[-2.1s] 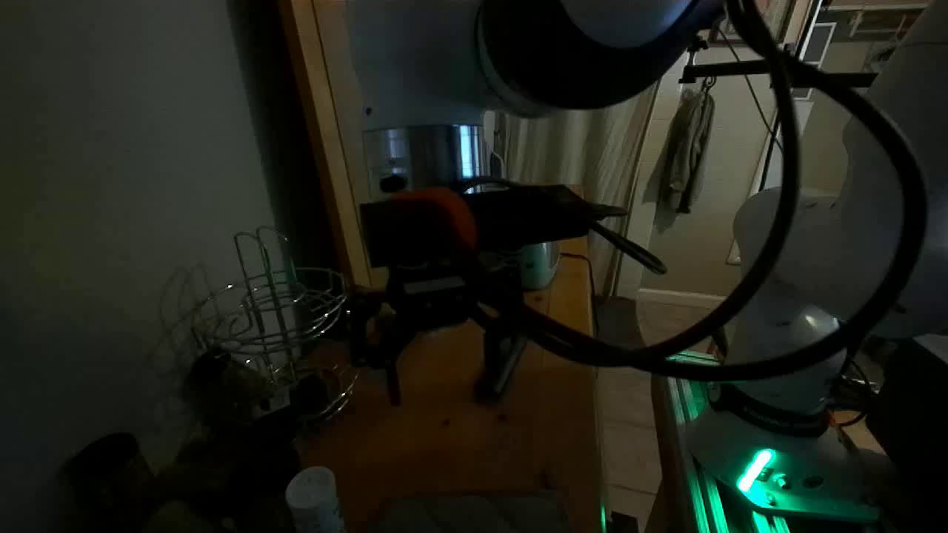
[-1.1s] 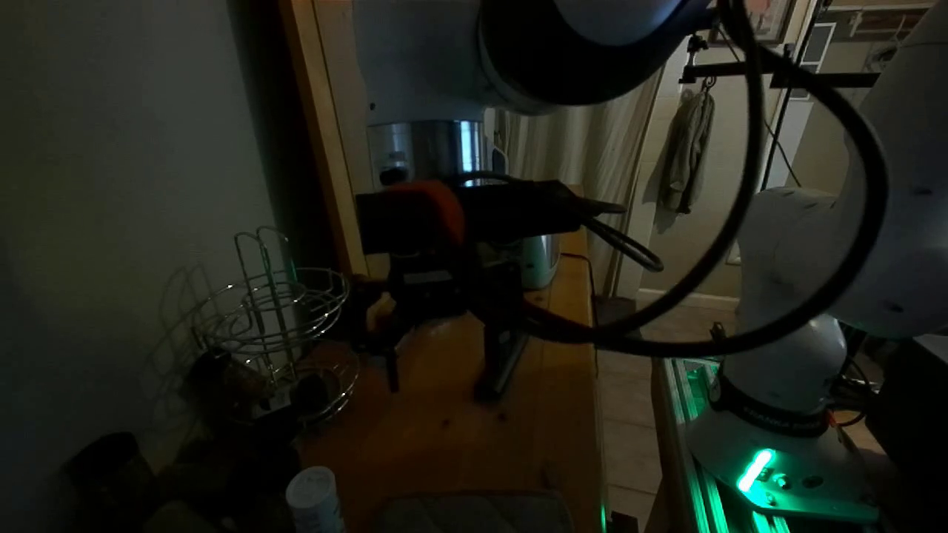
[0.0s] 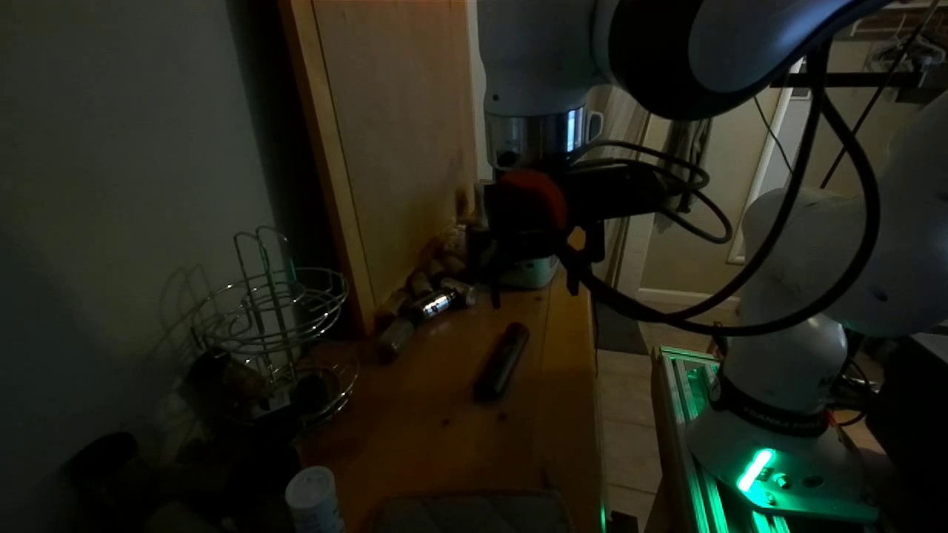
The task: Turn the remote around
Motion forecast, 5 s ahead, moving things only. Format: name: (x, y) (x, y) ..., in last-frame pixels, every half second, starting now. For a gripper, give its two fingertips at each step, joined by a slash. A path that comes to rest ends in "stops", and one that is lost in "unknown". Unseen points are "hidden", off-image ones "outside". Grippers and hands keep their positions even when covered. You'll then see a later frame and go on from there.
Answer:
gripper: (567, 290)/(497, 300) (564, 279)/(498, 284) (544, 272)/(487, 269) (535, 285)/(482, 279) (543, 293)/(493, 288) (546, 312)/(497, 309) (536, 327)/(496, 324) (532, 337)/(498, 334) (523, 337)/(499, 334) (515, 335)/(490, 331) (513, 339)/(487, 335)

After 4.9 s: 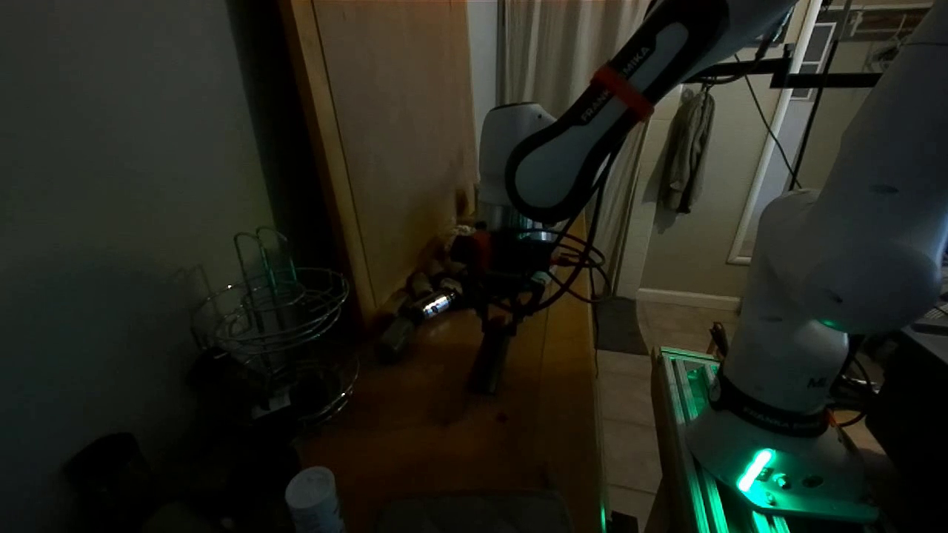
black remote control: (492, 357) (497, 382) stops
gripper: (512, 332)/(486, 328) (518, 354)/(492, 352) (529, 350)/(482, 345) (523, 348)/(489, 344) (508, 346)/(500, 345) (510, 344)/(494, 341) (520, 341)/(479, 336) (516, 337)/(467, 331) (507, 348)/(478, 345) stops

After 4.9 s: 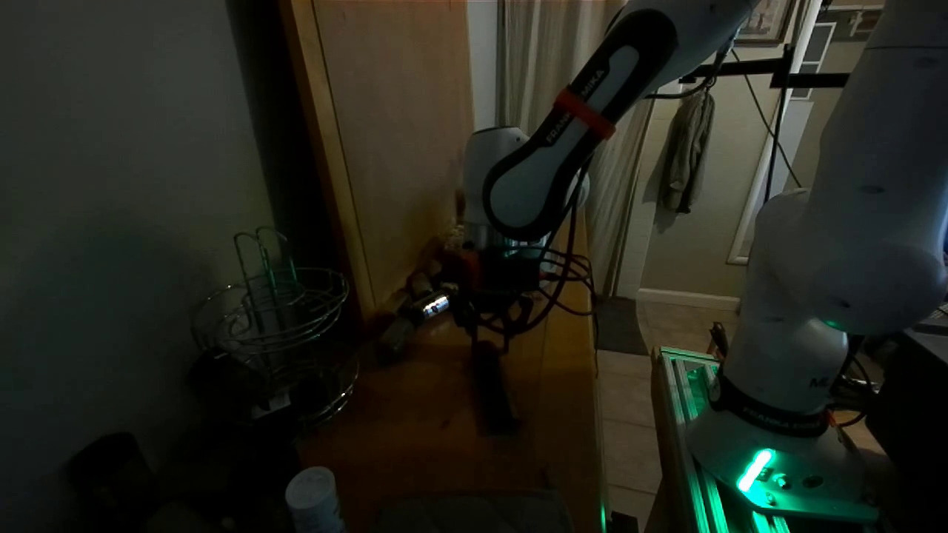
black remote control: (493, 385) (493, 386) (493, 386) (492, 386) (493, 385) (495, 376) (482, 365) (479, 367) (478, 361) (483, 354) (488, 343)
gripper: (504, 348)/(476, 346) (512, 344)/(463, 342) (501, 352)/(471, 352) (499, 350)/(473, 350) (500, 339)/(472, 339) (506, 331)/(477, 330) (500, 315)/(471, 310) (500, 317)/(470, 311) (501, 309)/(472, 302) (505, 302)/(476, 295) (509, 291)/(480, 284)

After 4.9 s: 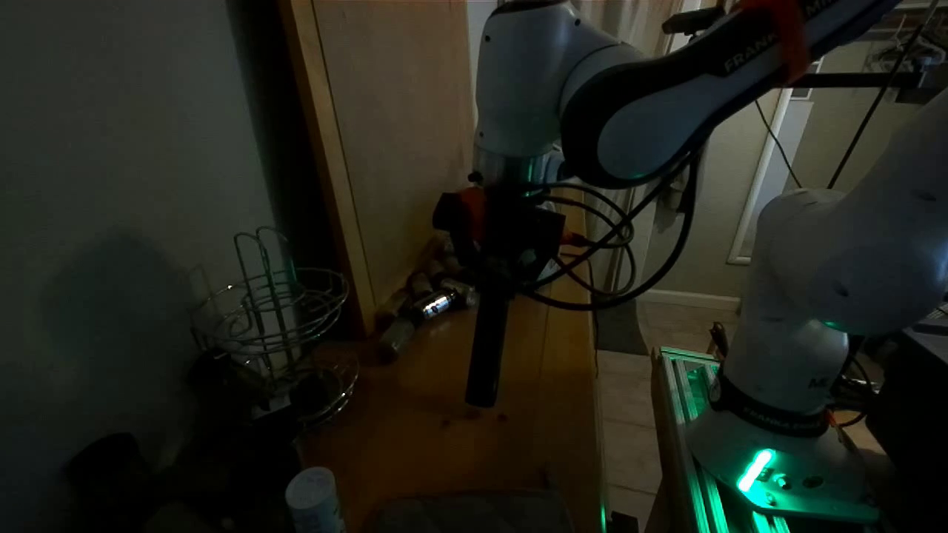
black remote control: (487, 345) (490, 332) (502, 314) (505, 311) (508, 308) (511, 308) (511, 308) (508, 307) (500, 304) (493, 309) (485, 315)
gripper: (509, 293)/(480, 286) (509, 284)/(481, 276) (519, 269)/(490, 262) (513, 253)/(484, 248) (515, 260)/(487, 258) (519, 259)/(491, 257) (519, 259)/(491, 257) (512, 254)/(483, 254) (497, 249)/(468, 252) (455, 267)/(426, 272) (433, 276)/(405, 282)

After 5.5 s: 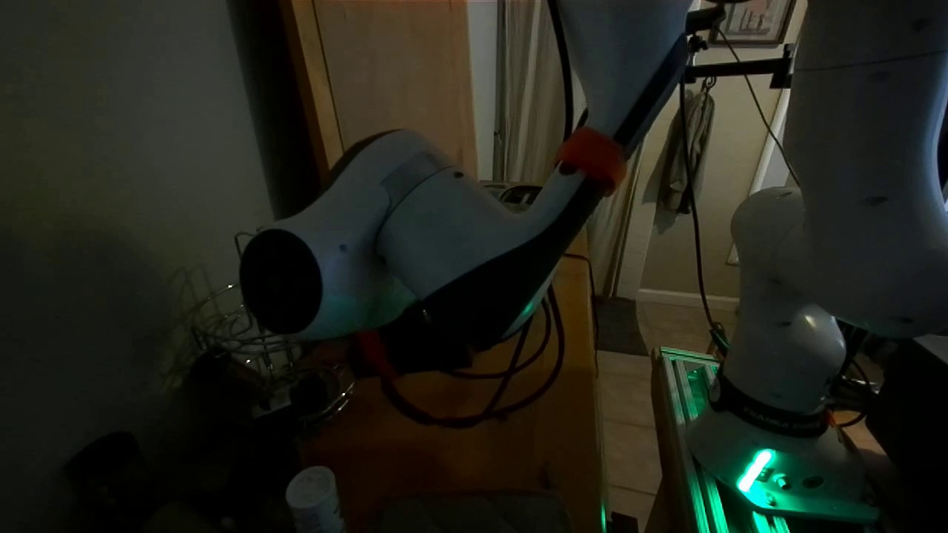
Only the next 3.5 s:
black remote control: (477, 321) (477, 320) (480, 324) (479, 333) (478, 341) stops
gripper: (450, 277)/(422, 281) (477, 281)/(449, 284) (470, 293)/(441, 294) (473, 308)/(444, 310) (479, 325)/(451, 326) (484, 332)/(443, 332) (504, 311)/(447, 312) (529, 293)/(469, 297)

